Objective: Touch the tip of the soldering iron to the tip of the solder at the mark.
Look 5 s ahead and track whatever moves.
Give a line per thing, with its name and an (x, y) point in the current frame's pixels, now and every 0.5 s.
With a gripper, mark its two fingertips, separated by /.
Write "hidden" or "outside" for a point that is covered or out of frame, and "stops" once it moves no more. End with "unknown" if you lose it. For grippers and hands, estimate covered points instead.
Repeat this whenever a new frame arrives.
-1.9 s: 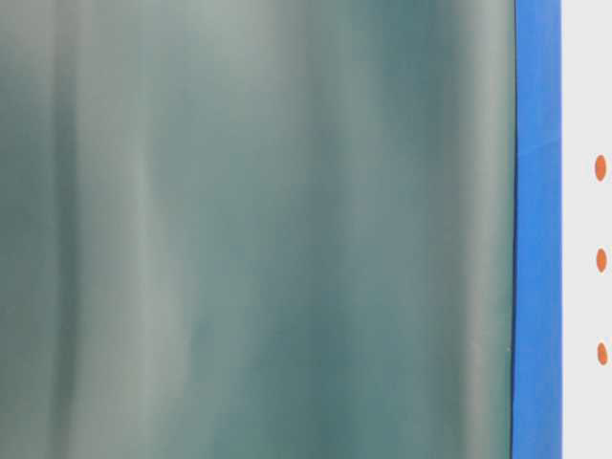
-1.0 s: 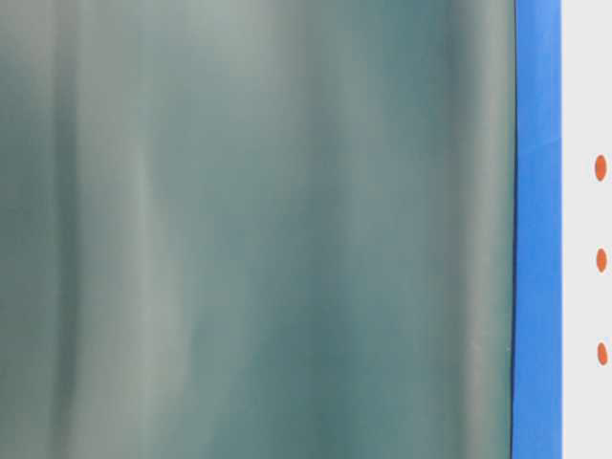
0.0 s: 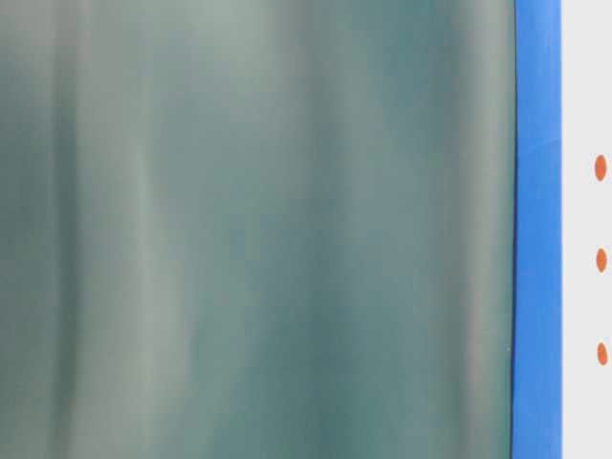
red soldering iron: hidden hidden hidden hidden hidden (576, 69) (540, 105) (537, 102) (534, 108) (533, 113) (533, 113)
yellow solder wire: hidden hidden hidden hidden hidden hidden (559, 381) (558, 384) (587, 423) (597, 421) (606, 410)
left gripper: outside outside outside outside outside outside (535, 430)/(542, 445) (530, 415)/(535, 430) outside outside outside
right gripper: outside outside outside outside outside (587, 23)/(595, 11) (555, 61)/(563, 45) (552, 60)/(560, 45) (550, 68)/(557, 53) (548, 76)/(556, 60) (548, 76)/(556, 60)

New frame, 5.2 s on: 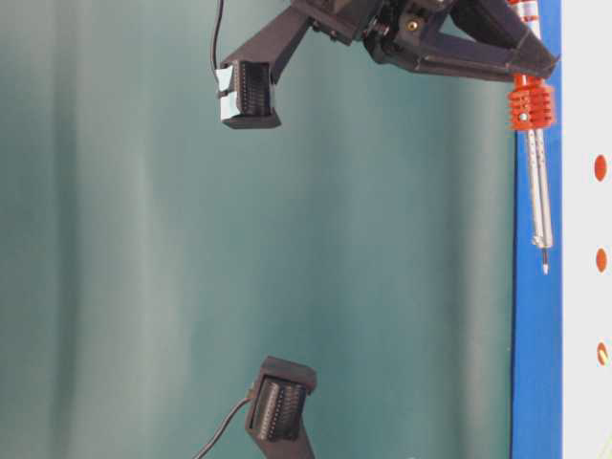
red soldering iron: (533, 113) (530, 147) (527, 189) (565, 195) stops
yellow solder wire: (609, 406) (610, 406) (610, 406) (610, 406) (610, 406) (610, 408) (610, 411) (610, 419) (609, 419) (606, 420) (573, 425)
right gripper: (548, 76)/(556, 60) (547, 122)/(554, 107) (543, 176)/(550, 160) (581, 178)/(587, 163) stops

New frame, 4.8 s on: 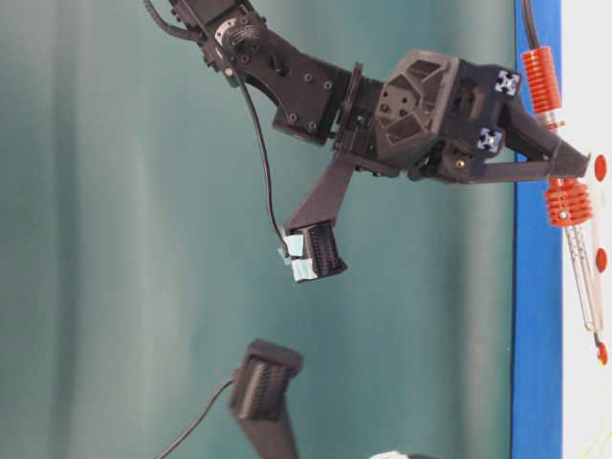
red soldering iron: (566, 194) (566, 194) (519, 159) (501, 99) (501, 98) (502, 96) (511, 99) (559, 100) (566, 104) stops
yellow solder wire: (603, 421) (506, 434) (506, 432) (509, 428) (524, 383) (561, 363) (561, 367) (555, 359) (555, 363) (552, 361) (550, 358)
left gripper: outside outside outside outside (517, 385)/(522, 402) (563, 372)/(568, 389) (565, 375)/(569, 393) (557, 369)/(560, 386) (558, 372)/(561, 390) (556, 370)/(560, 388) (554, 366)/(557, 383)
right gripper: (583, 175)/(589, 159) (583, 175)/(589, 159) (535, 140)/(539, 125) (513, 61)/(519, 45) (513, 60)/(520, 44) (514, 59)/(521, 44) (523, 64)/(530, 48) (573, 68)/(579, 52) (582, 75)/(587, 58) stops

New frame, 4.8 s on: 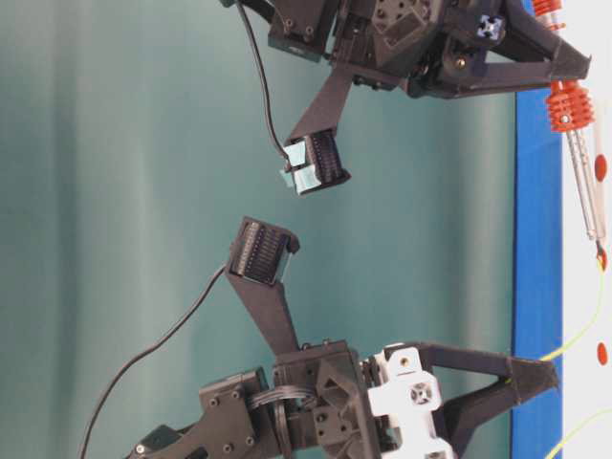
red soldering iron: (569, 105) (569, 104) (570, 103) (570, 103) (569, 104) (566, 104) (520, 58) (511, 45) (512, 45) (514, 45) (534, 44)
yellow solder wire: (550, 358) (550, 358) (550, 358) (550, 358) (515, 378) (487, 393) (488, 394) (459, 358) (470, 354) (481, 350) (484, 351)
left gripper: (554, 366)/(557, 383) (554, 366)/(557, 383) (554, 366)/(557, 383) (554, 366)/(557, 383) (502, 399)/(506, 416) (460, 424)/(465, 441) (462, 424)/(466, 442) (464, 367)/(468, 383) (507, 320)/(511, 337) (551, 273)/(554, 291) (562, 267)/(566, 286)

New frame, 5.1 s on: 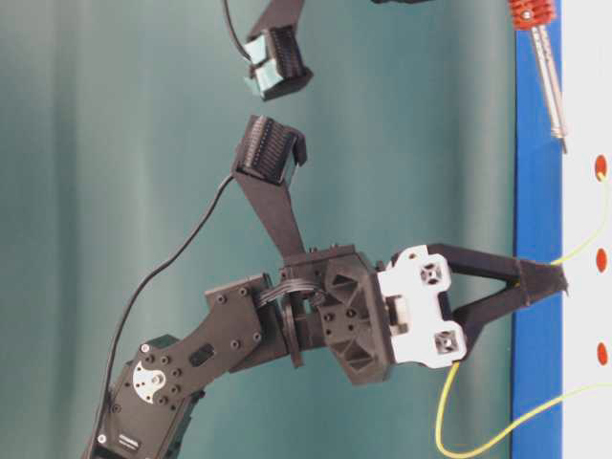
red soldering iron: (540, 44) (567, 48) (569, 48) (571, 49) (571, 49) (571, 49) (571, 49) (571, 49) (571, 49) (554, 54) (493, 59)
yellow solder wire: (485, 352) (481, 349) (481, 349) (482, 348) (483, 346) (484, 348) (483, 348) (483, 348) (464, 347) (437, 346) (446, 347)
left gripper: (562, 269)/(566, 287) (557, 265)/(561, 283) (557, 266)/(561, 284) (559, 265)/(563, 283) (561, 262)/(566, 280) (563, 267)/(567, 285) (562, 267)/(566, 285) (562, 267)/(566, 285) (524, 285)/(528, 302) (457, 328)/(462, 345) (439, 361)/(444, 379)

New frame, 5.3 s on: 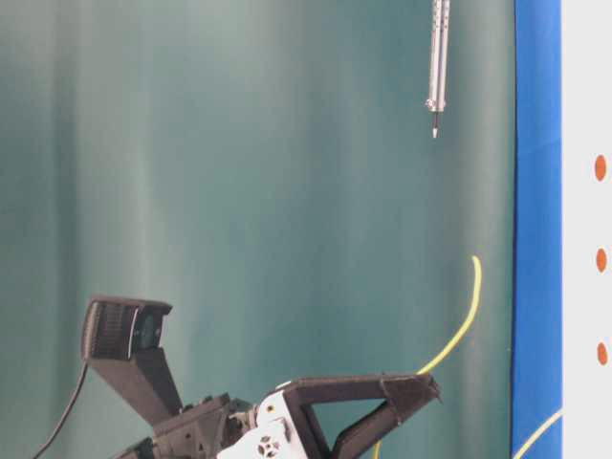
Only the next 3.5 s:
red soldering iron: (438, 55) (413, 67) hidden hidden hidden hidden hidden hidden
yellow solder wire: (454, 344) (483, 363) hidden hidden hidden hidden hidden hidden
left gripper: (431, 376)/(438, 393) (442, 432)/(453, 455) outside outside outside outside outside outside

